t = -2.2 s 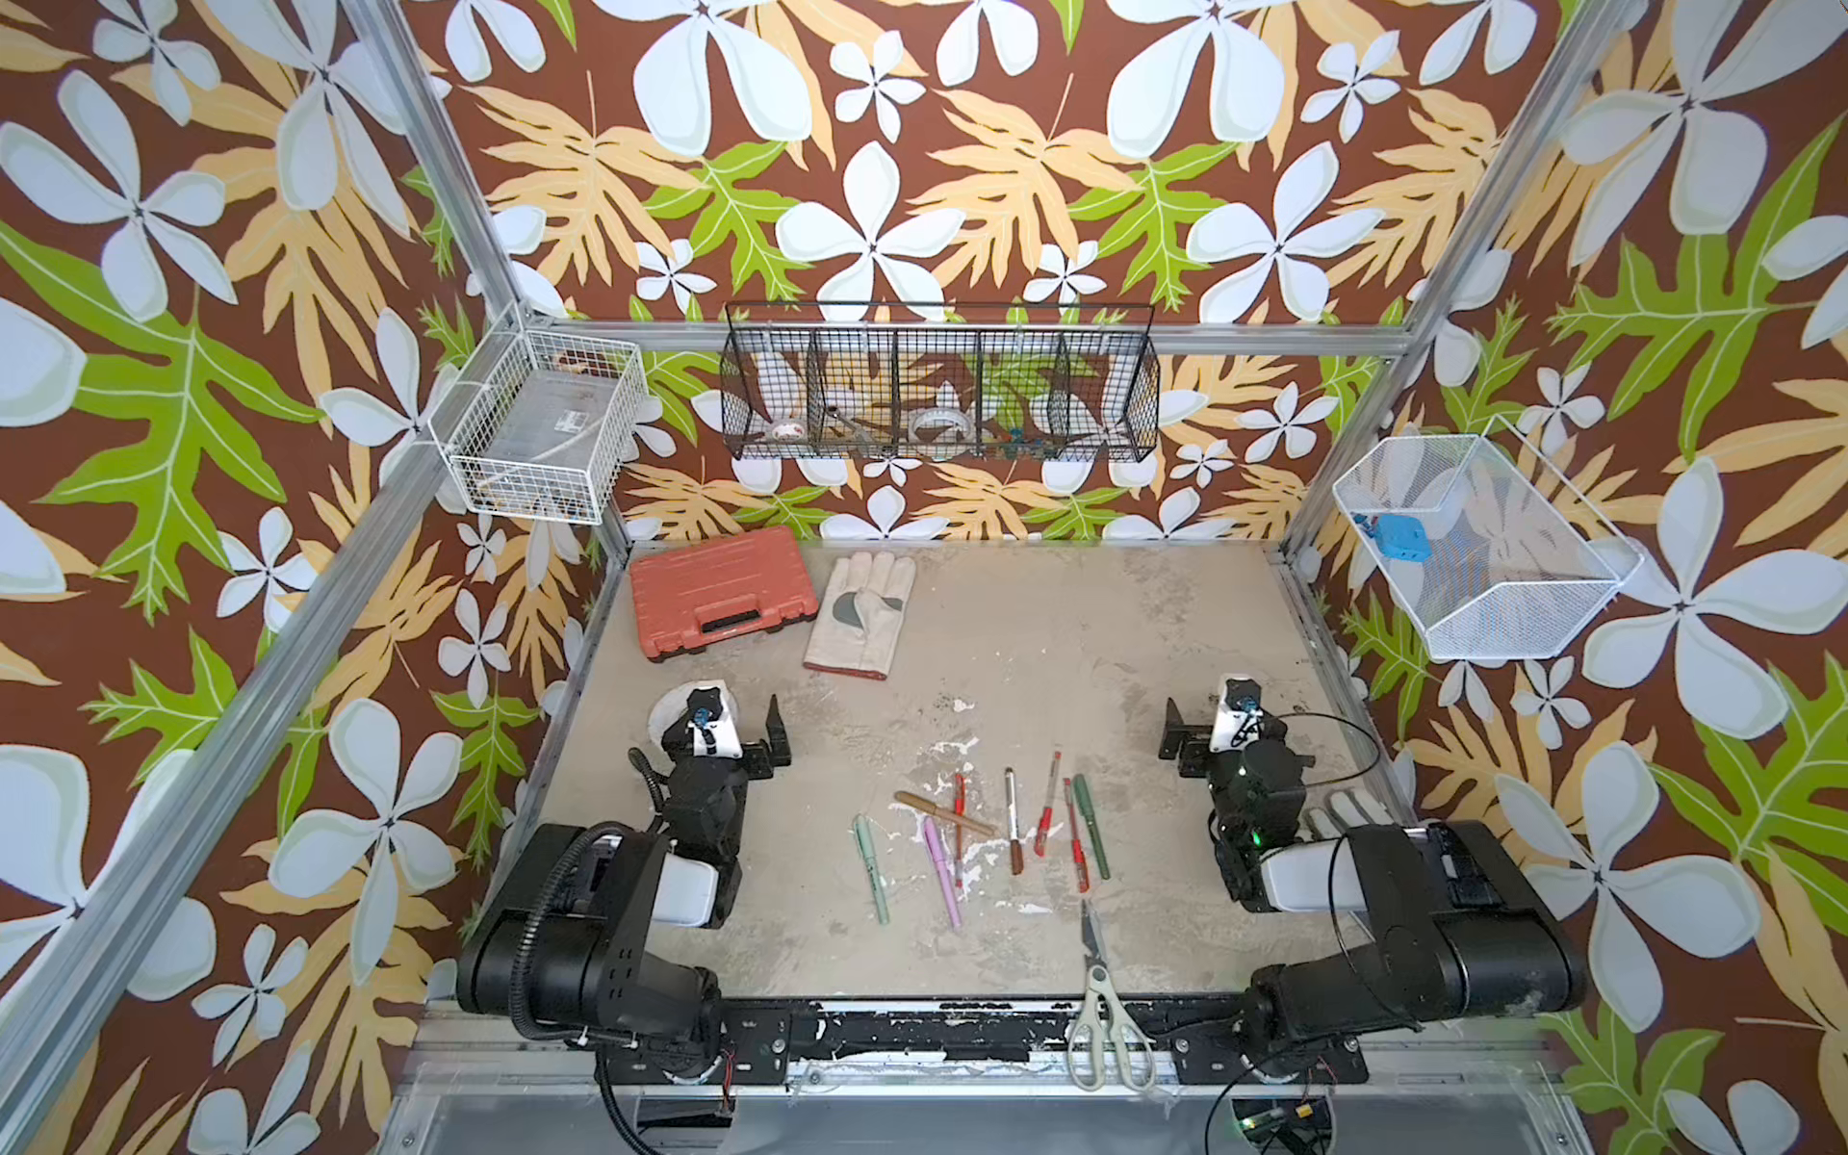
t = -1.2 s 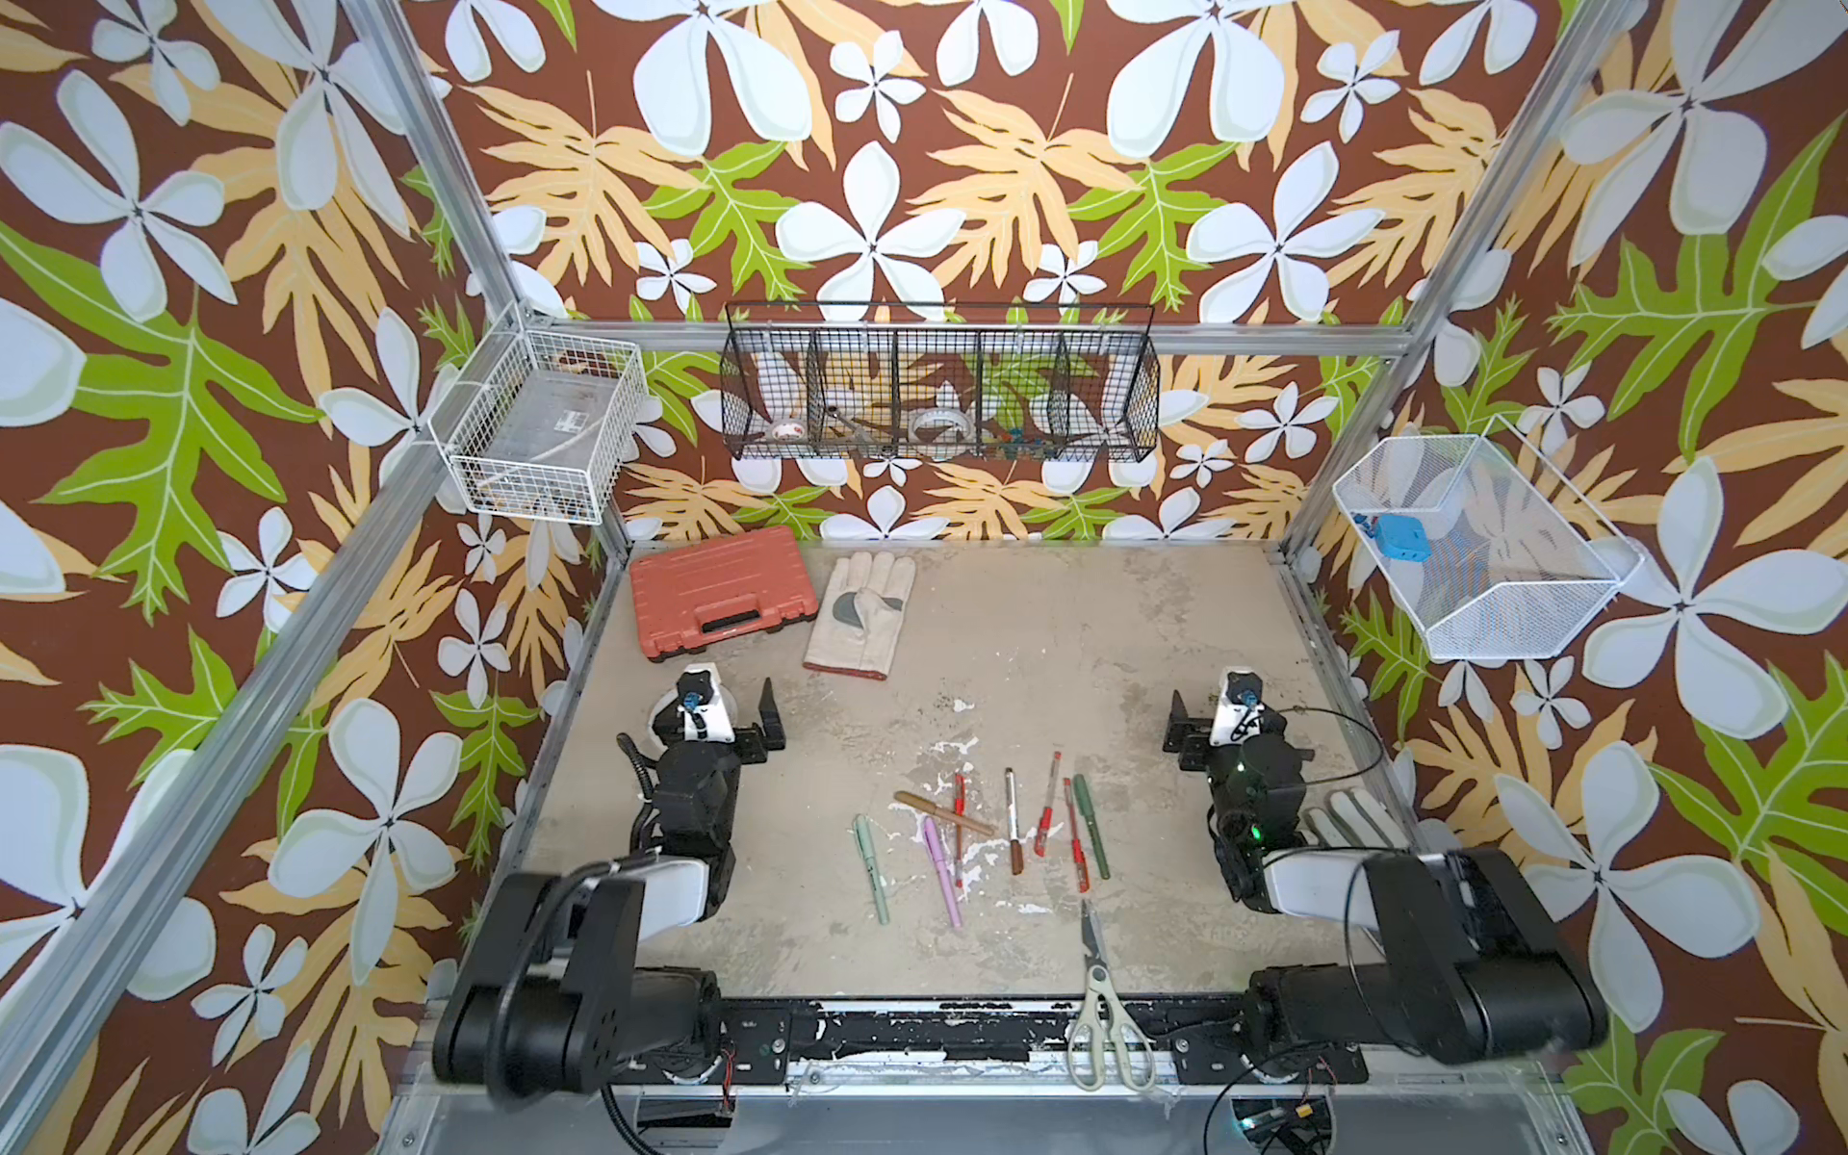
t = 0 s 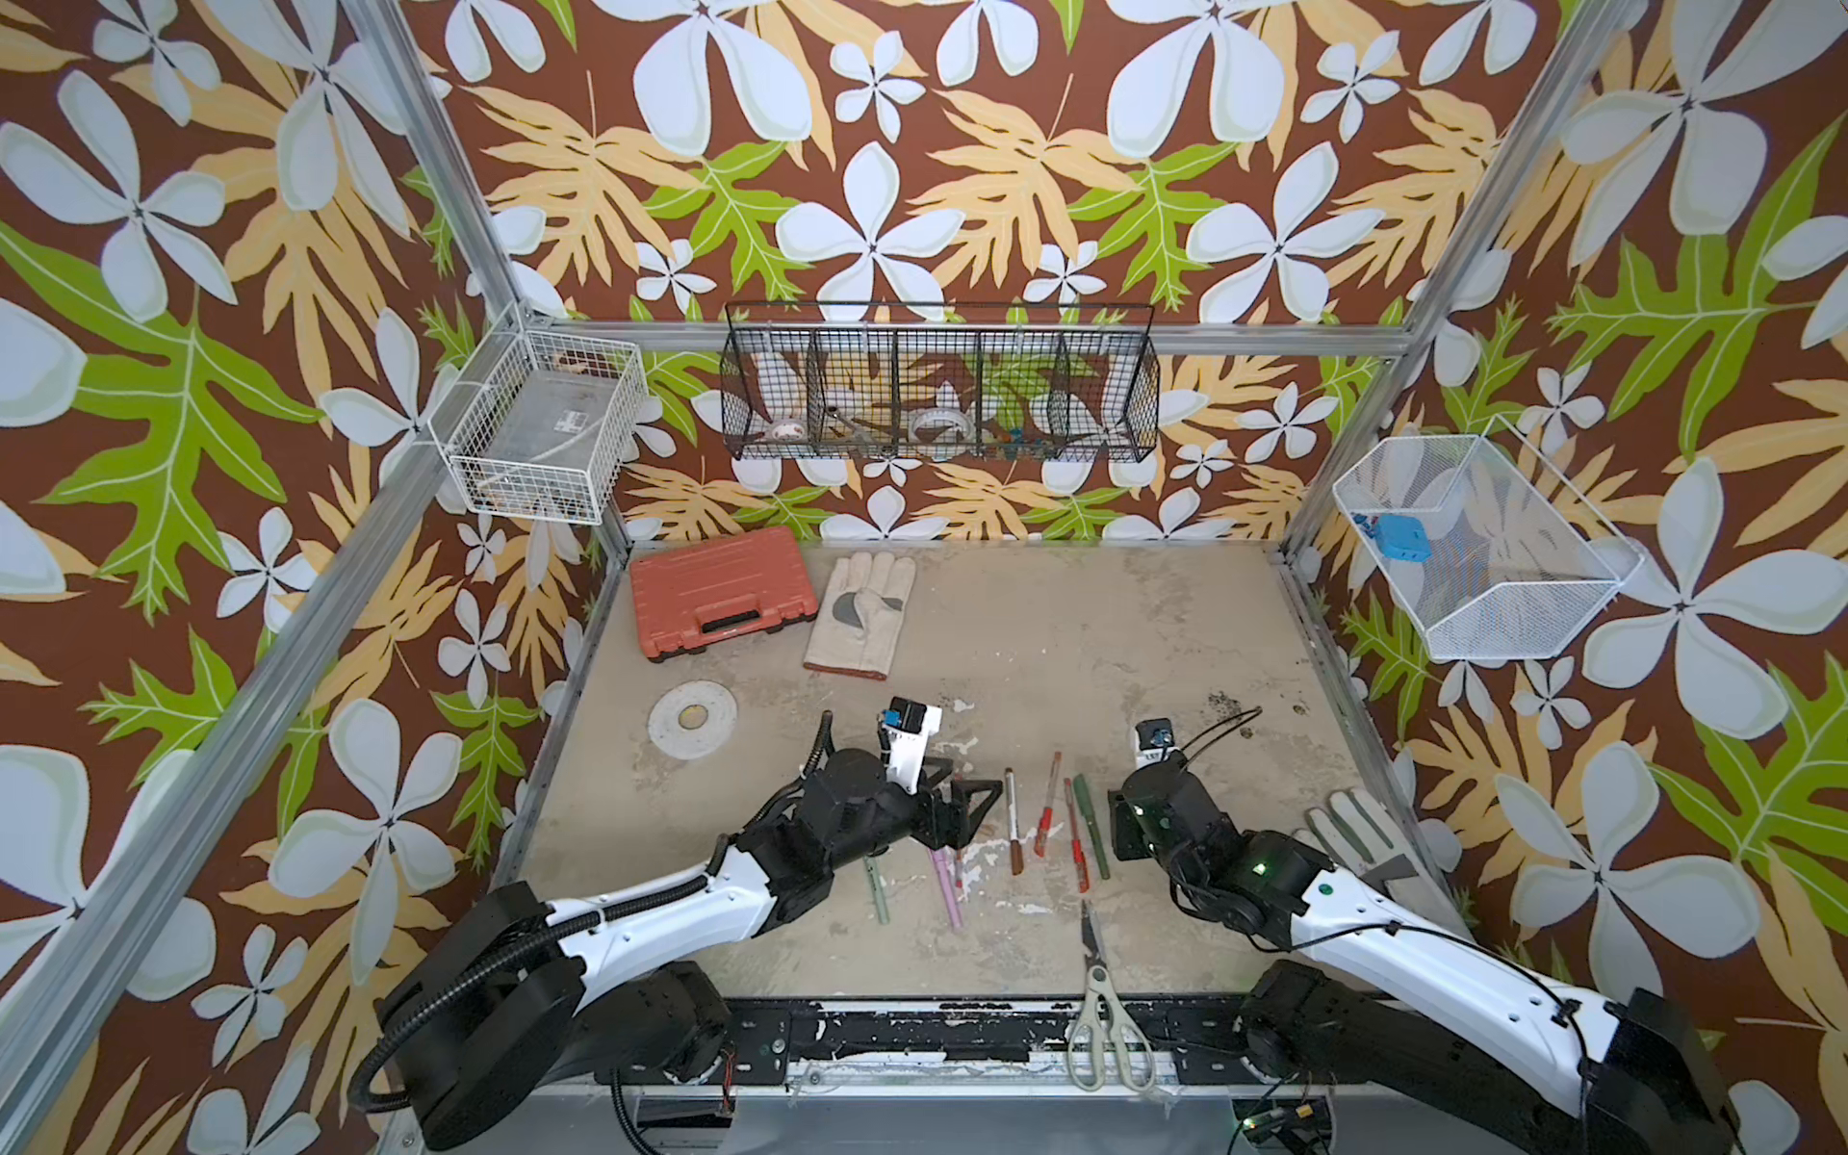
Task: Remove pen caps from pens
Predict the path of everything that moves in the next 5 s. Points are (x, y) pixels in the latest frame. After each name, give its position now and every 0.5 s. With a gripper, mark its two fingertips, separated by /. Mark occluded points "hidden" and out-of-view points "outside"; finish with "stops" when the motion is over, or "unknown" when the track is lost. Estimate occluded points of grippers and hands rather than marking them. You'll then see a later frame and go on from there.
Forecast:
dark green pen: (1094, 832) (1094, 832) (1094, 832) (1094, 831) (1090, 817) (1055, 771) (1020, 735) (1010, 731) (1004, 729) (1001, 726) (986, 706)
dark green pen cap: (1083, 794) (1083, 794) (1083, 794) (1082, 793) (1078, 780) (1038, 733) (997, 698) (987, 693) (979, 688) (973, 680) (959, 660)
robot's left gripper: (953, 765)/(1000, 787) (973, 796)/(1013, 820) (972, 800)/(1011, 826) (970, 798)/(1010, 824) (970, 800)/(1010, 828) (973, 714)/(1010, 732) (968, 674)/(1002, 676) (975, 679)/(991, 681) (988, 682)/(991, 682) (982, 672)/(987, 673) (980, 661)/(986, 661)
robot's right gripper: (1110, 794)/(1146, 790) (1105, 812)/(1138, 809) (1089, 816)/(1114, 813) (1088, 835)/(1104, 832) (1089, 830)/(1093, 830) (1052, 730)/(1054, 729) (1008, 726)/(1010, 725) stops

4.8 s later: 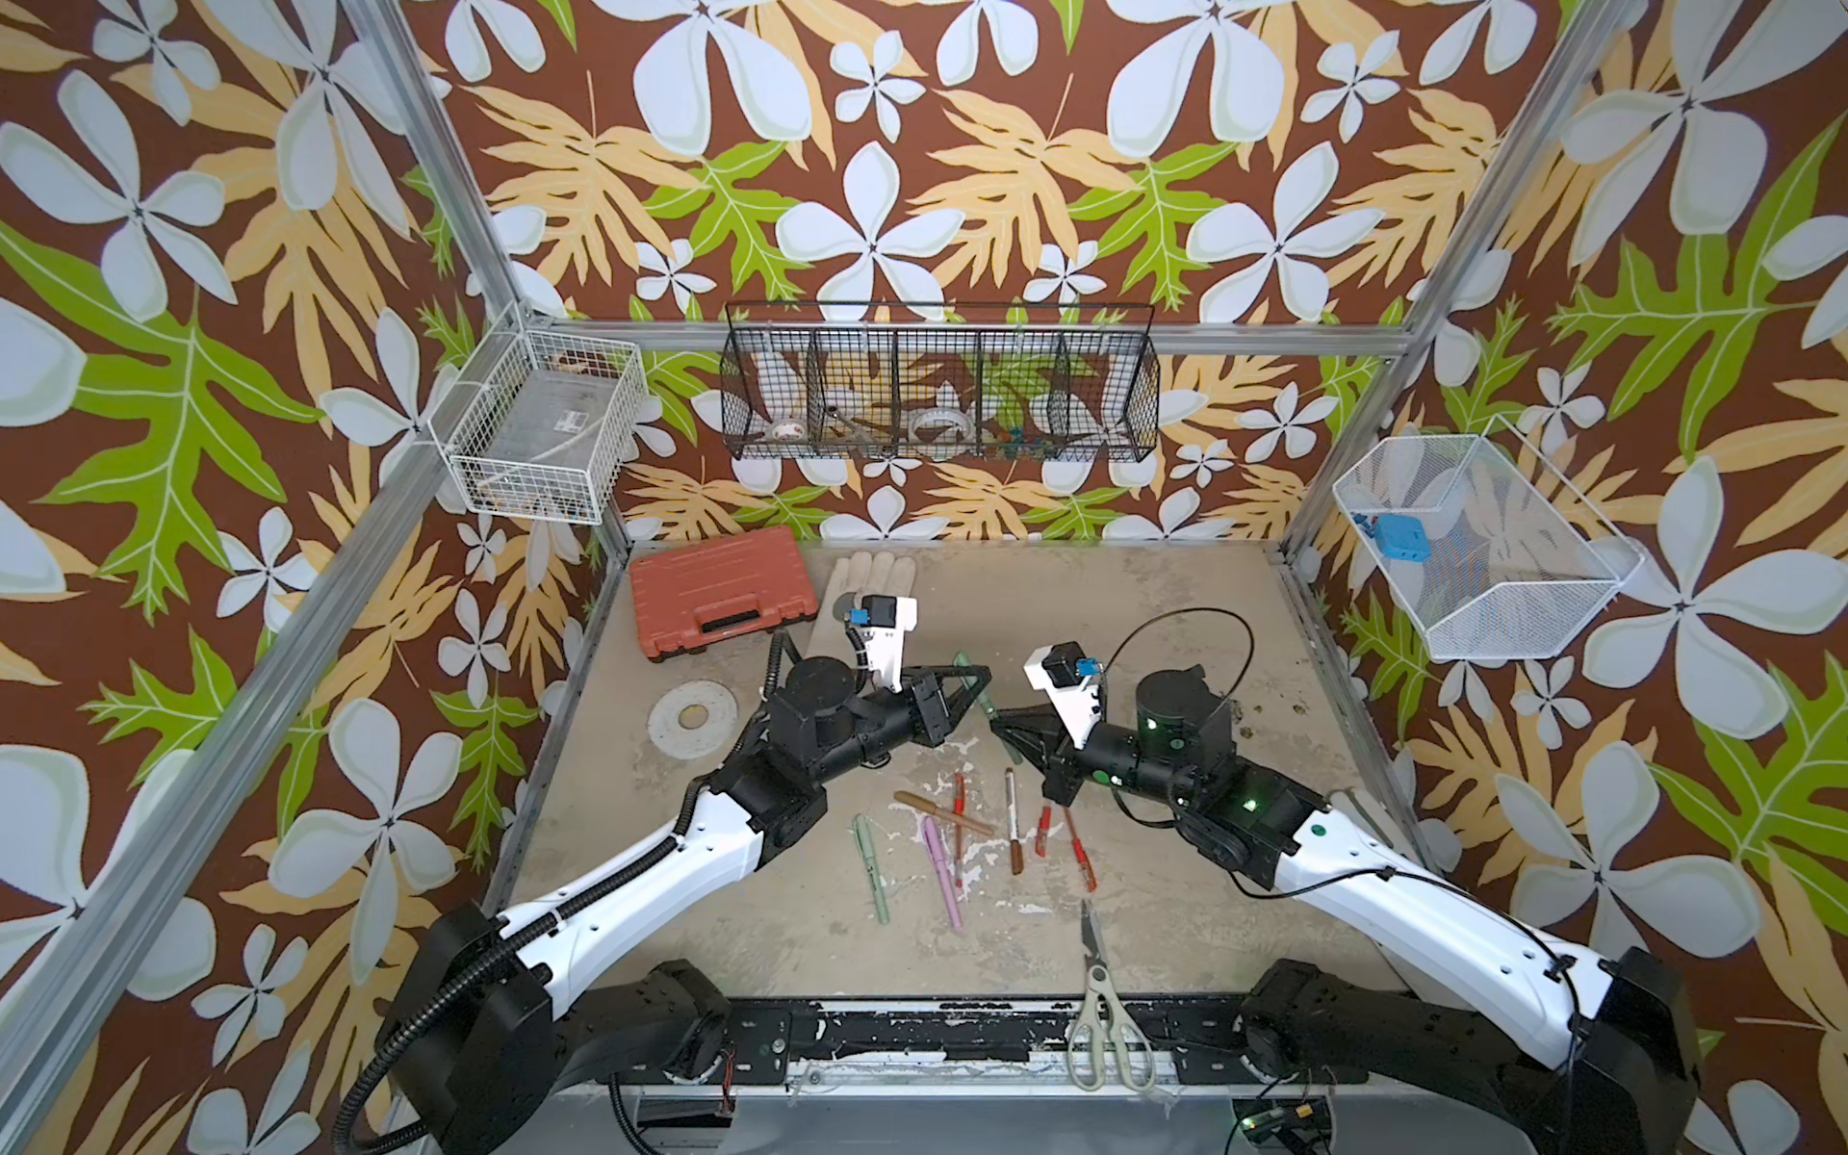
dark green pen: (999, 725) (967, 679) (959, 658) (974, 683) (980, 687) (983, 683) (993, 683) (1008, 684) (1032, 654) (1061, 652) (1061, 664)
dark green pen cap: (970, 676) (941, 635) (933, 615) (951, 636) (956, 640) (958, 637) (937, 610) (901, 569) (913, 635) (919, 670) (921, 685)
robot's left gripper: (979, 668)/(985, 669) (953, 634)/(959, 634) (942, 612)/(948, 612) (961, 633)/(967, 634) (967, 632)/(972, 632) (964, 622)/(968, 622) (920, 579)/(924, 579) (905, 566)/(910, 566) (917, 639)/(923, 637) (919, 669)/(925, 667) (921, 688)/(927, 686)
robot's right gripper: (994, 727)/(995, 725) (999, 739)/(999, 738) (991, 739)/(1012, 709) (961, 692)/(980, 670) (969, 693)/(971, 690) (979, 691)/(981, 688) (991, 731)/(994, 729) (1013, 710)/(1015, 708) (1026, 668)/(1029, 667) (1061, 660)/(1064, 660) (1059, 678)/(1062, 678)

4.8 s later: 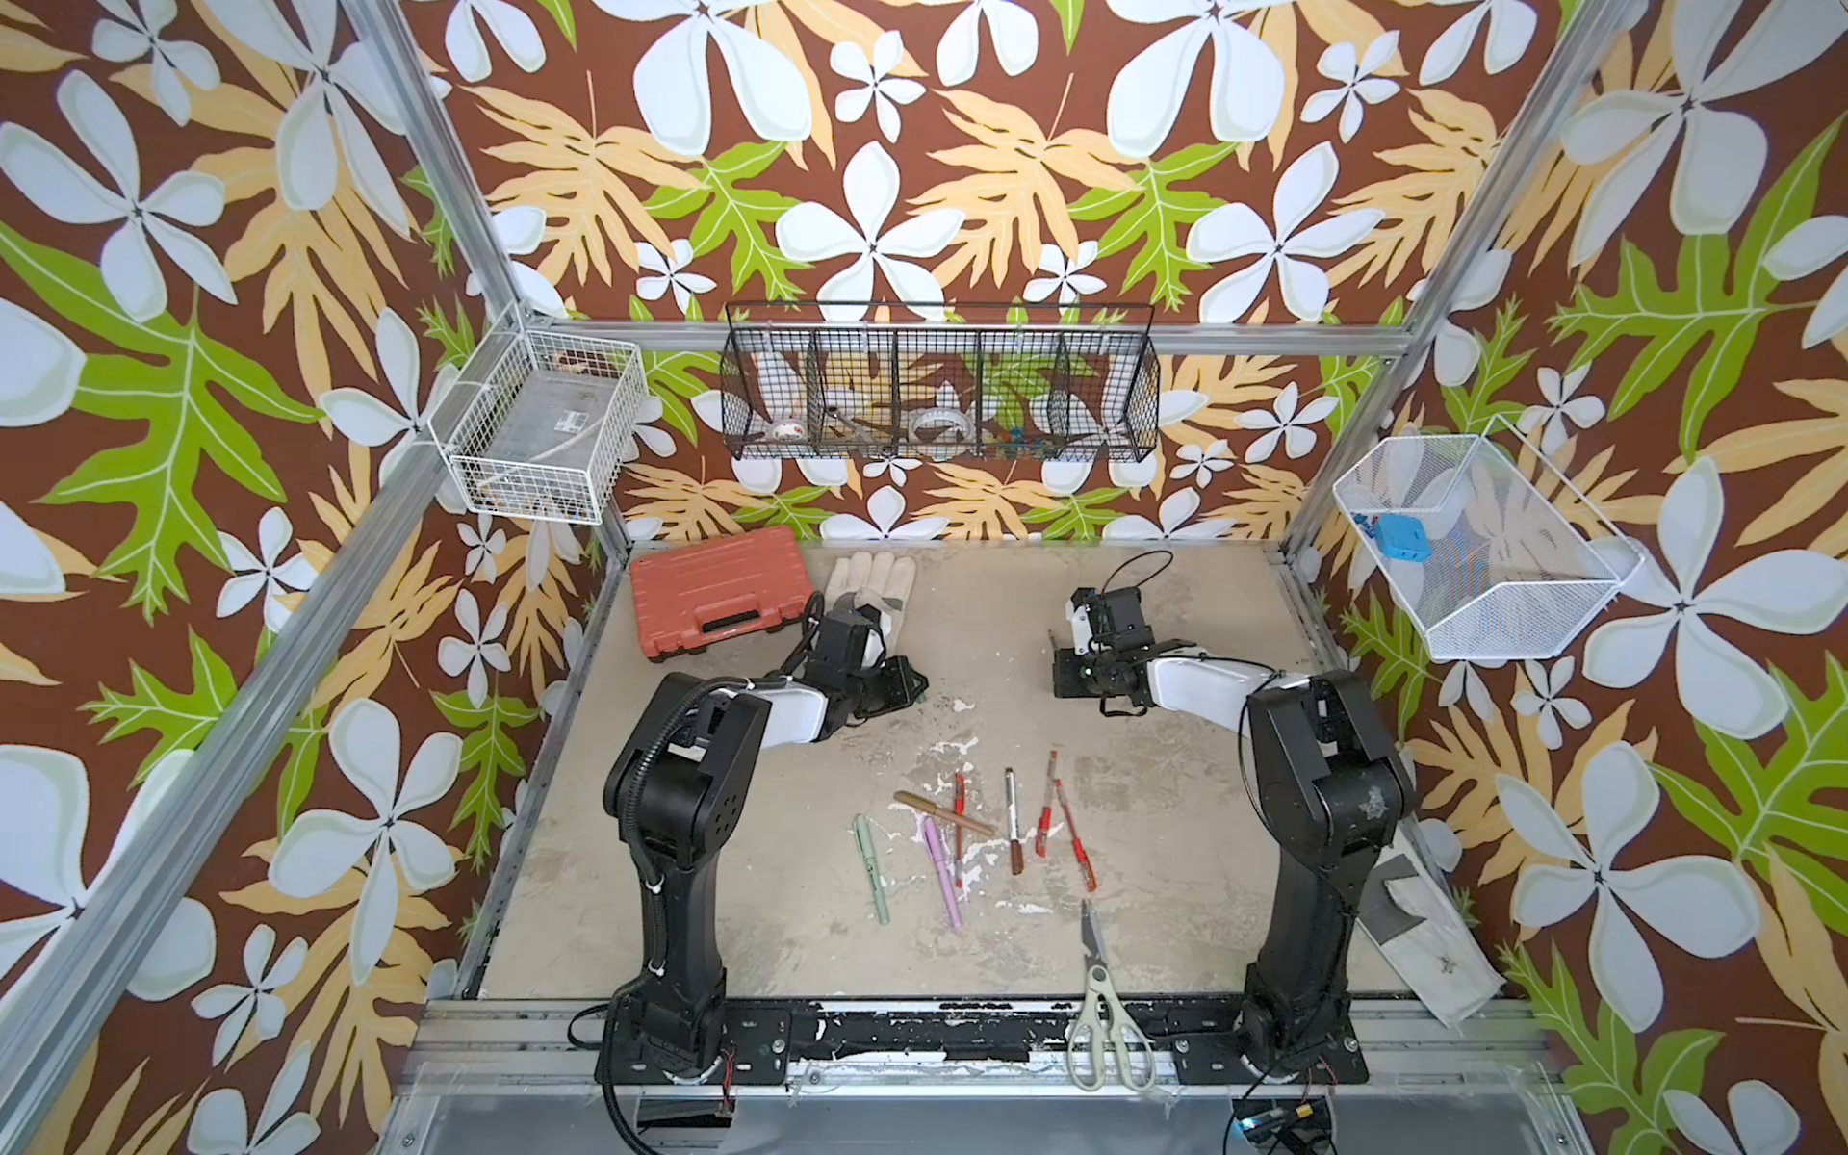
red pen: (1077, 834) (1077, 834) (1077, 834) (1077, 834) (1077, 834) (1077, 834) (1077, 834) (1077, 834) (1077, 834) (1079, 833) (1073, 797)
robot's left gripper: (921, 684)/(927, 682) (922, 689)/(928, 687) (920, 685)/(927, 684) (905, 681)/(924, 678) (895, 674)/(919, 671) (949, 727)/(971, 732) (962, 766)/(980, 776) (972, 778)/(989, 789) stops
robot's right gripper: (1058, 674)/(1061, 674) (1059, 673)/(1062, 673) (1056, 674)/(1072, 674) (1059, 664)/(1079, 664) (1065, 646)/(1092, 644) (1077, 761)/(1104, 756) (1074, 820)/(1095, 815) (1058, 818)/(1074, 814) (1059, 820)/(1073, 816) (1060, 817)/(1069, 814) (1064, 795)/(1064, 794)

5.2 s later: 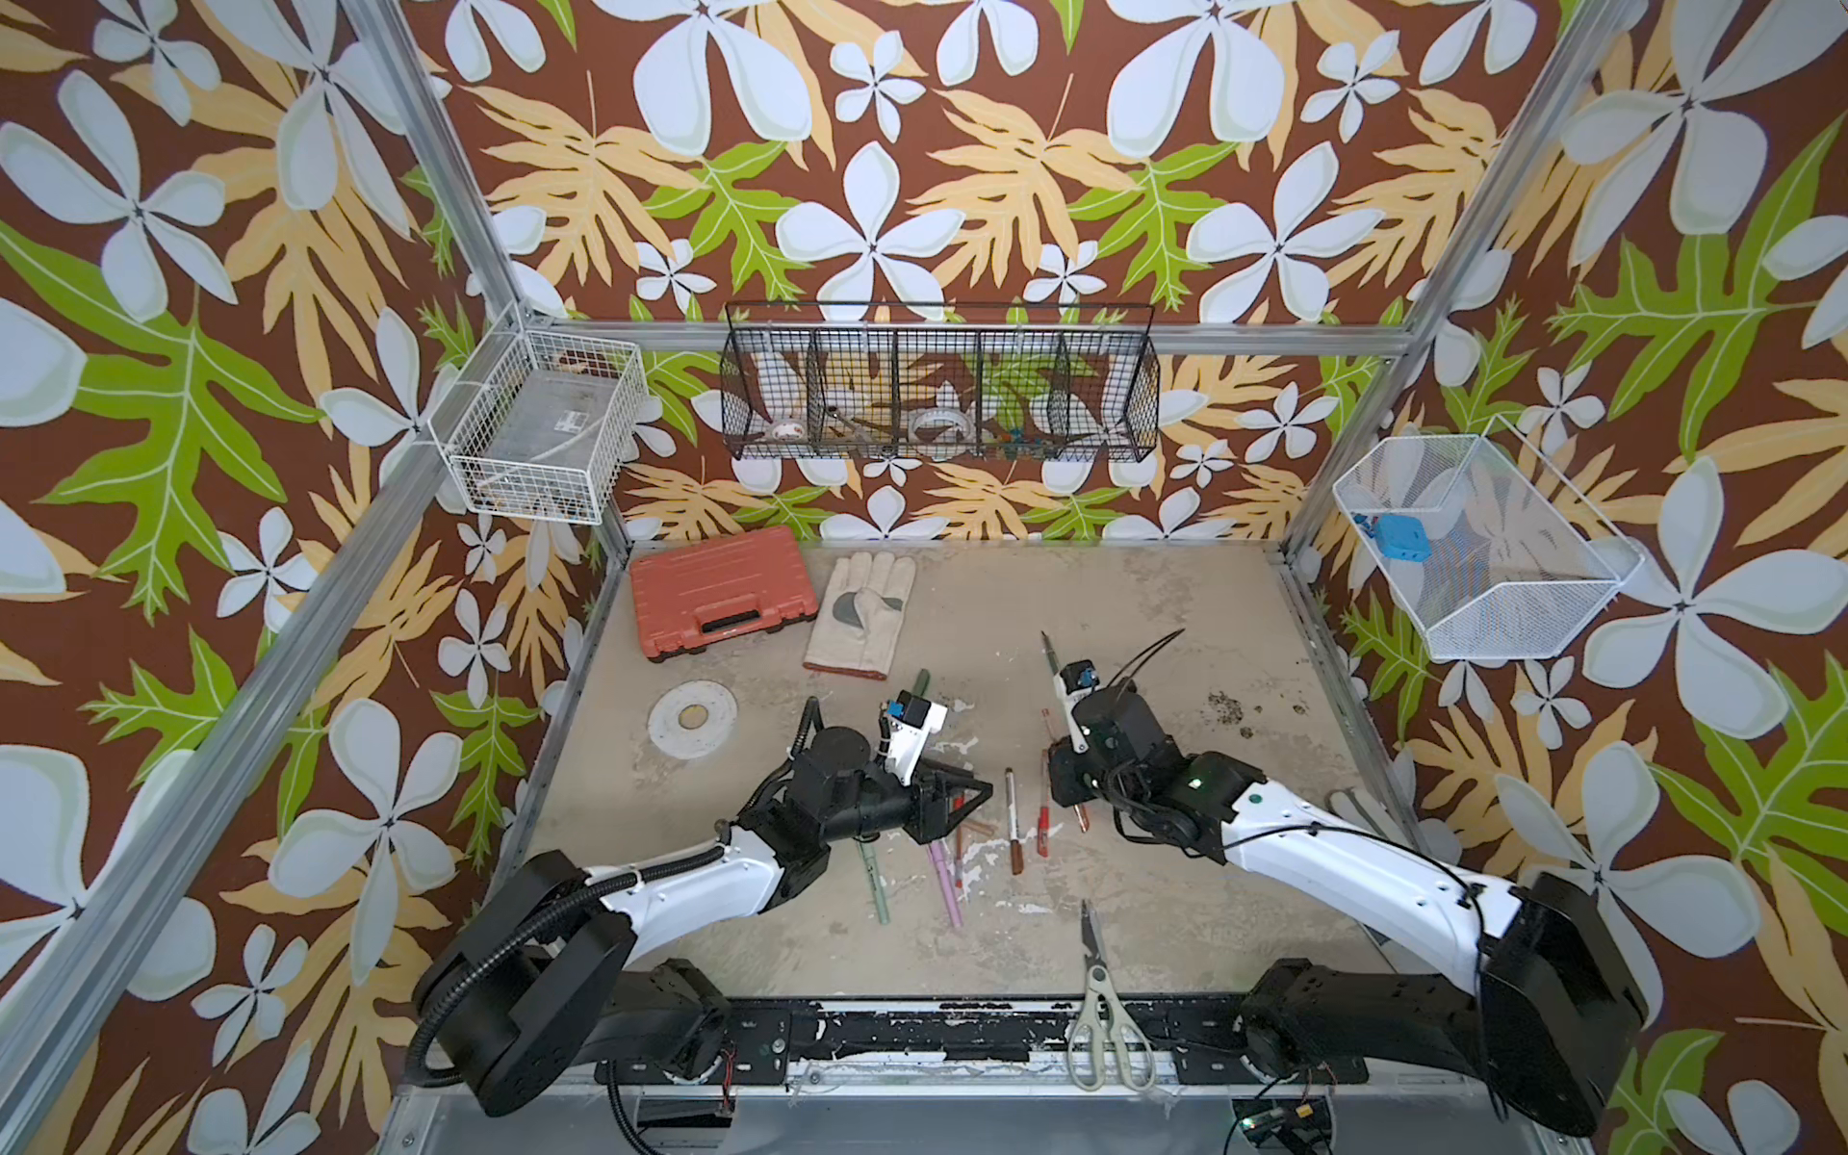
red pen: (1068, 774) (1028, 707) (985, 725) (962, 726) (950, 731) (948, 733) (947, 730) (947, 725) (947, 720) (956, 725) (959, 731)
red pen cap: (1083, 817) (1039, 757) (999, 778) (973, 784) (962, 789) (962, 790) (960, 786) (952, 777) stops
robot's left gripper: (974, 779)/(991, 791) (950, 771)/(972, 801) (966, 781)/(978, 812) (970, 788)/(978, 812) (972, 791)/(976, 805) (972, 792)/(976, 805) (971, 791)/(973, 798) (949, 754)/(955, 759) (938, 757)/(946, 763) (946, 765)/(954, 771) (950, 767)/(958, 774)
robot's right gripper: (1056, 748)/(1057, 748) (1020, 691)/(1021, 690) (975, 710)/(975, 710) (955, 712)/(955, 711) (946, 715)/(947, 714) (944, 714)/(944, 714) (942, 717)/(942, 716) (966, 698)/(988, 671) (971, 714)/(1000, 692) (952, 705)/(971, 693) (954, 703)/(957, 701)

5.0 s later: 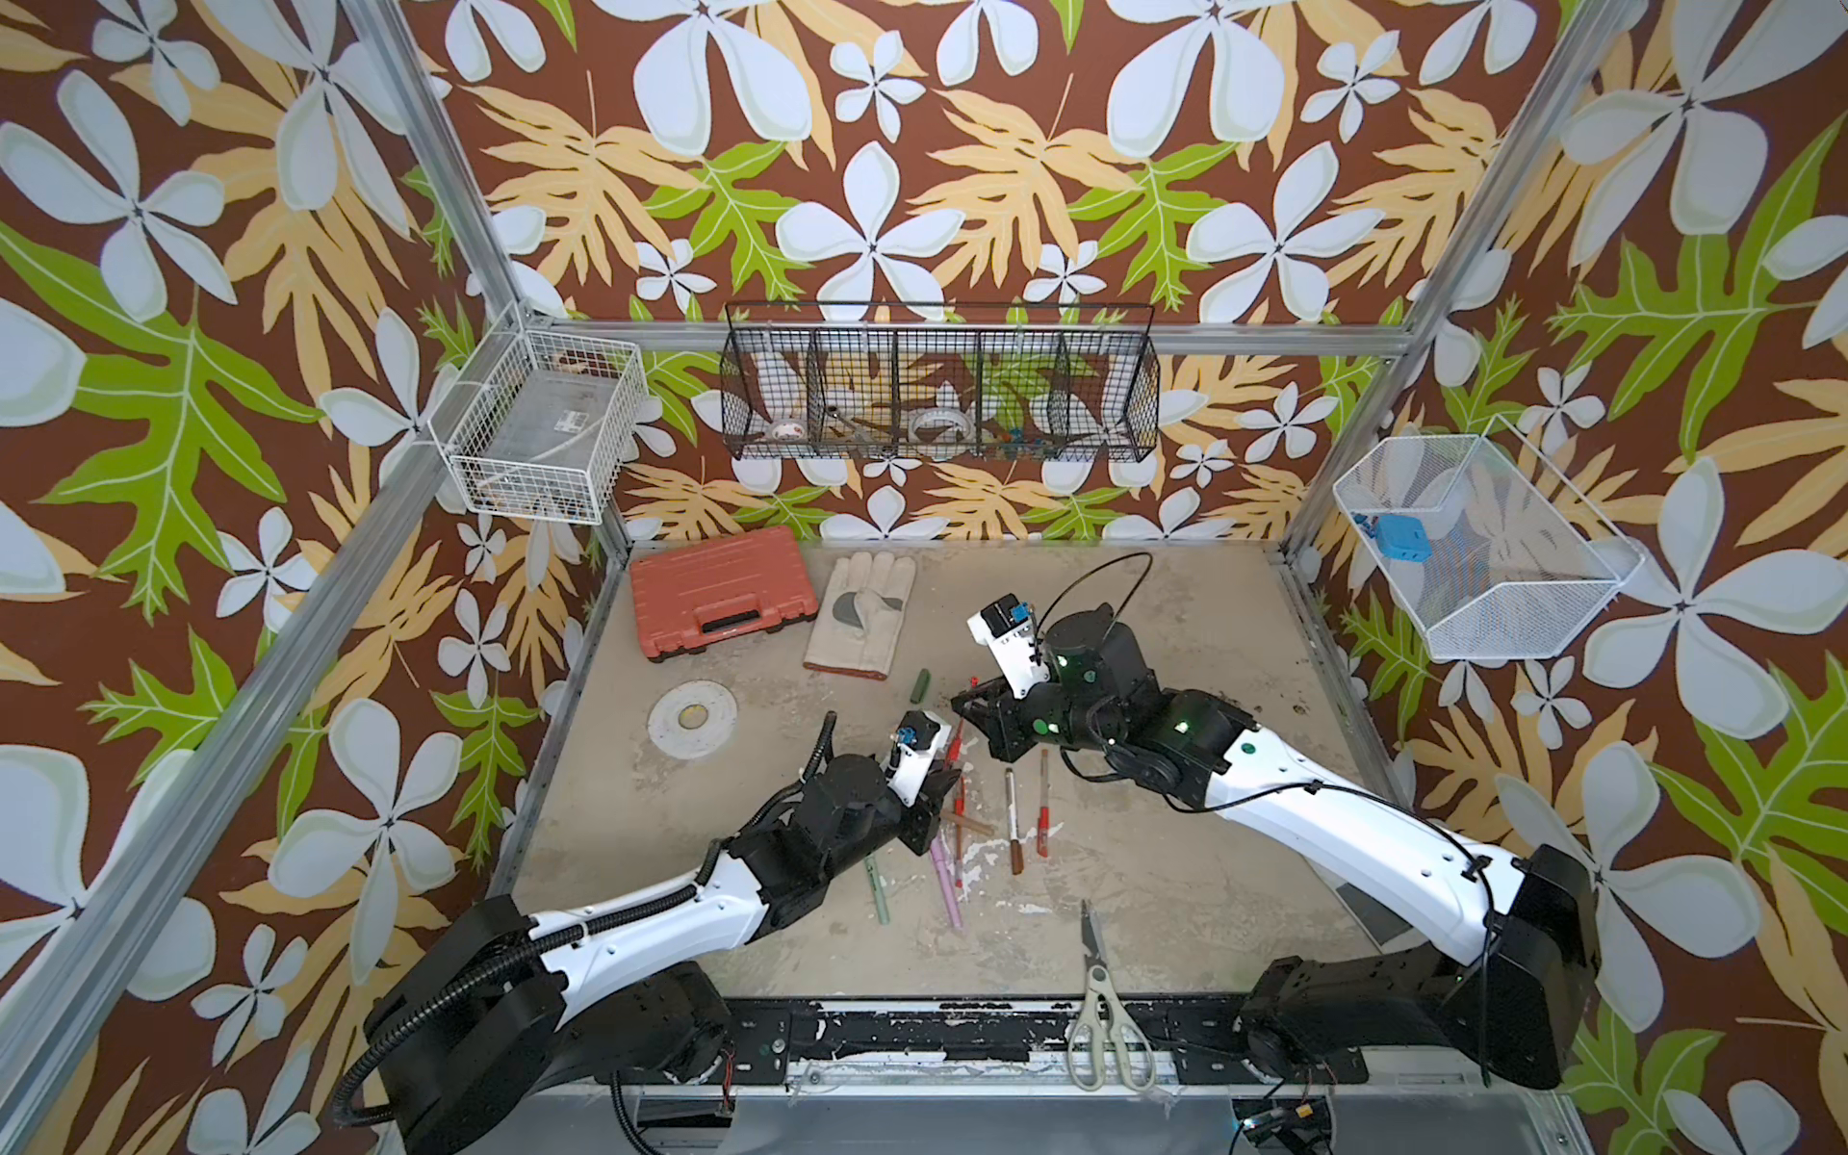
red pen: (959, 731) (976, 699) (979, 641) (993, 609) (985, 612) (977, 619) (969, 625) (970, 634) (970, 639) (956, 643) (970, 713)
red pen cap: (947, 774) (956, 739) (935, 667) (941, 615) (930, 615) (922, 622) (916, 626) (913, 624) (914, 625) (906, 619) (933, 676)
robot's left gripper: (950, 767)/(958, 774) (932, 752)/(968, 778) (888, 708)/(923, 710) (924, 649)/(913, 632) (928, 640)/(916, 625) (931, 635)/(917, 620) (931, 629)/(921, 619) (915, 616)/(910, 613) (917, 619)/(913, 616) (906, 598)/(908, 596) (938, 671)/(942, 673)
robot's right gripper: (954, 703)/(957, 701) (974, 671)/(977, 670) (990, 622)/(991, 620) (1014, 597)/(1015, 595) (1004, 600)/(1006, 597) (994, 609)/(996, 606) (982, 619)/(984, 616) (975, 629)/(977, 625) (975, 654)/(1004, 612) (1009, 666)/(1042, 627) (957, 711)/(971, 693)

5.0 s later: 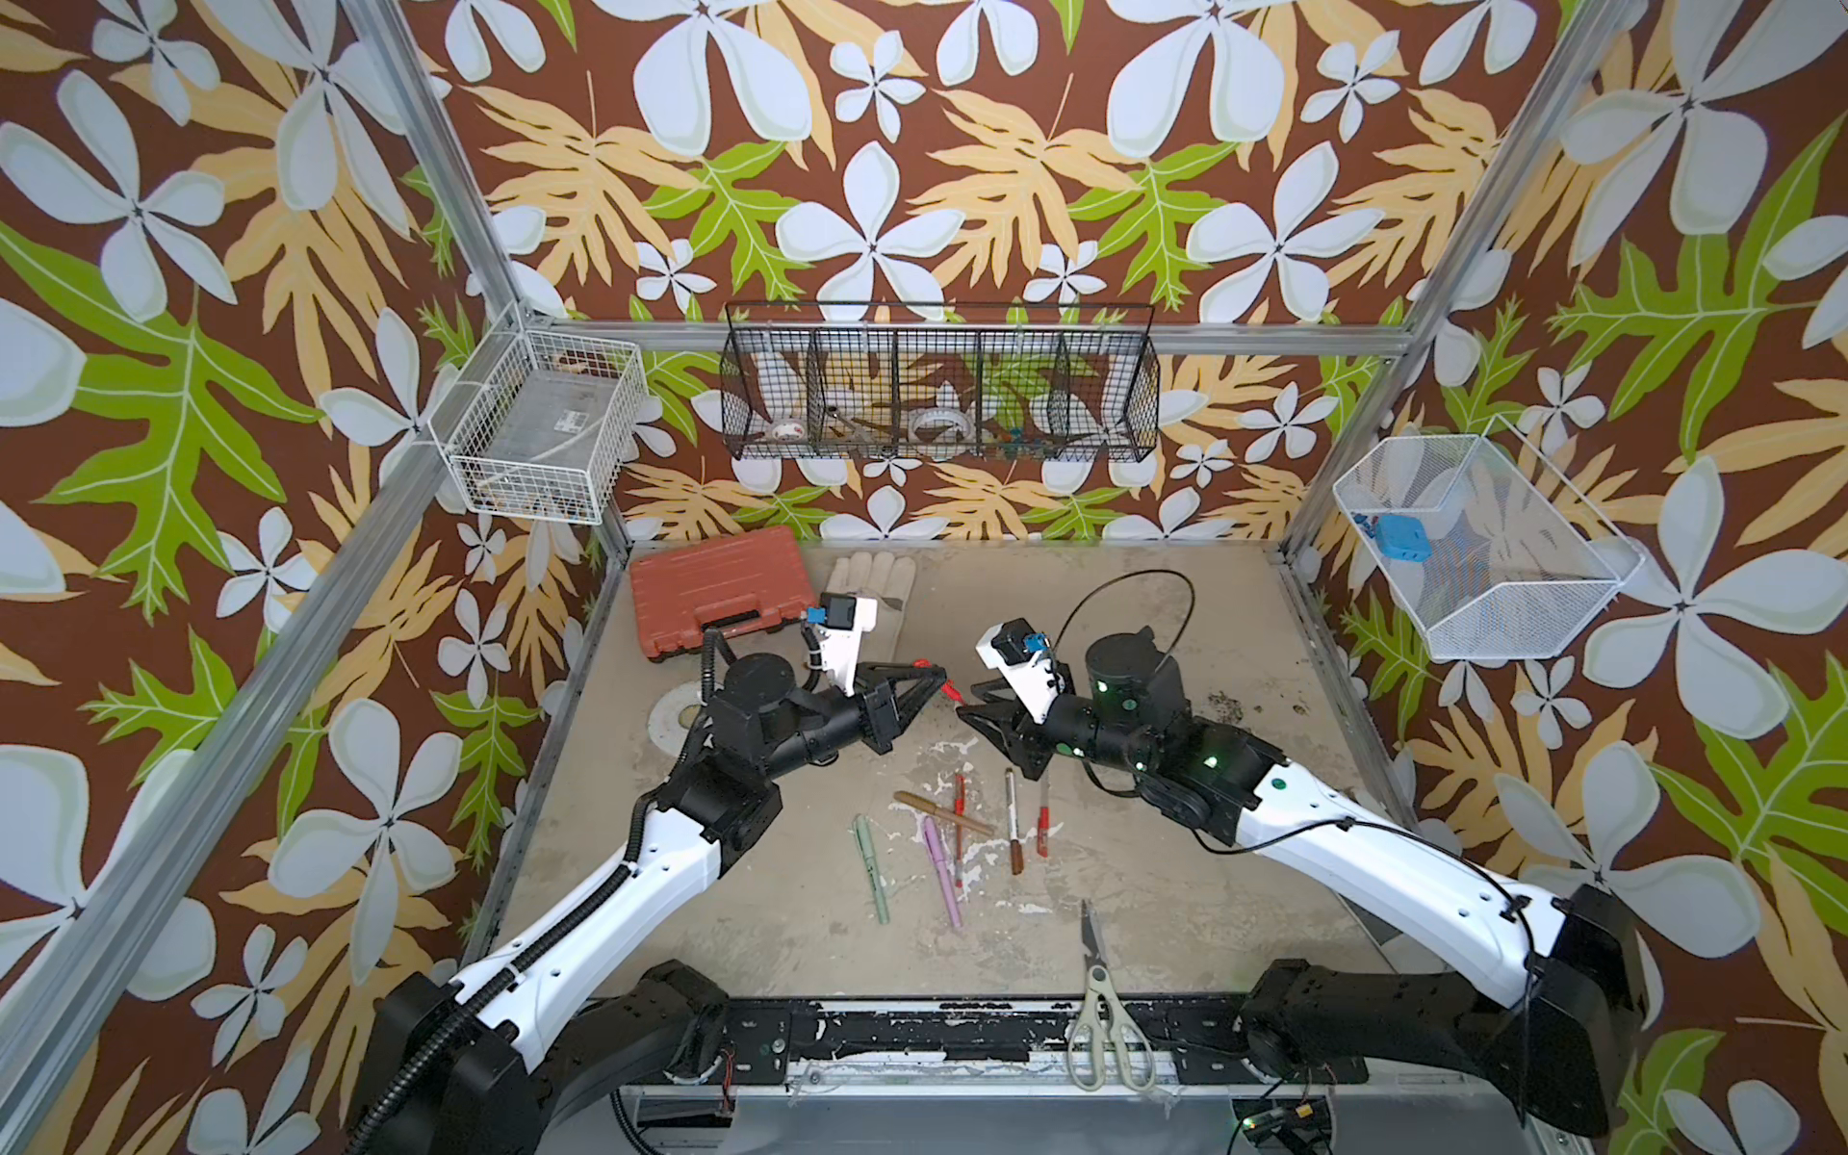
red pen: (970, 713) (977, 728) (974, 739) (966, 749) (964, 750) (967, 746) (990, 735) (1046, 677) (1077, 652) stops
red pen cap: (933, 676) (944, 686) (951, 688) (947, 693) (947, 691) (942, 671) (920, 614) (906, 622) (904, 669) (908, 685) (907, 687)
robot's left gripper: (938, 671)/(942, 673) (948, 686)/(952, 689) (929, 682)/(954, 710) (943, 672)/(954, 686) (956, 682)/(959, 687) (954, 660)/(957, 664) (919, 608)/(923, 610) (907, 629)/(913, 630) (897, 670)/(904, 670) (903, 692)/(910, 692) (902, 688)/(908, 688)
robot's right gripper: (957, 711)/(971, 693) (955, 728)/(956, 727) (958, 740)/(959, 738) (948, 743)/(948, 741) (946, 747)/(946, 744) (948, 734)/(949, 732) (965, 753)/(966, 751) (1038, 663)/(1040, 662) (1078, 651)/(1080, 651) stops

